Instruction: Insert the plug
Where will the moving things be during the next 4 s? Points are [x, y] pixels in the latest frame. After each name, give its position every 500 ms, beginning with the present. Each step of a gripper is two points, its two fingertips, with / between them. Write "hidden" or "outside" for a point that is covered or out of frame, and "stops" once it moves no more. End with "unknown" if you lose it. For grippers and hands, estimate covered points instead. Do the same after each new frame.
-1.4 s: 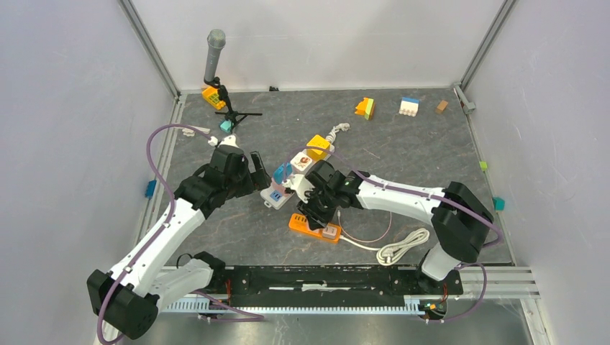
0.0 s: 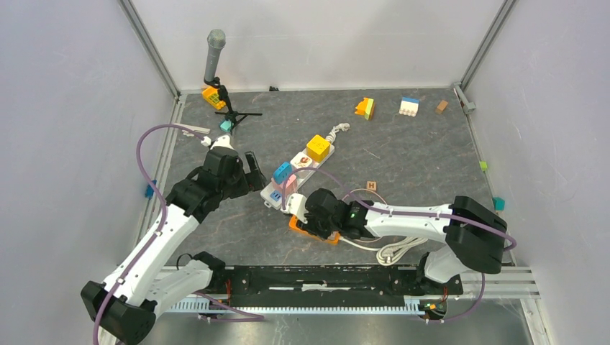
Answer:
robot's left gripper: [237, 187]/[264, 178] [237, 184]/[263, 175] [230, 172]/[253, 159] [218, 168]/[240, 155] [216, 174]/[240, 168] [217, 177]/[241, 174] [219, 176]/[244, 175] [221, 166]/[245, 166] [220, 162]/[244, 161]
robot's right gripper: [311, 230]/[314, 223] [295, 217]/[306, 191] [313, 168]/[332, 150] [368, 165]/[393, 163] [397, 173]/[424, 176] [405, 178]/[433, 181] [410, 186]/[437, 187] [412, 172]/[440, 173] [407, 167]/[435, 166]

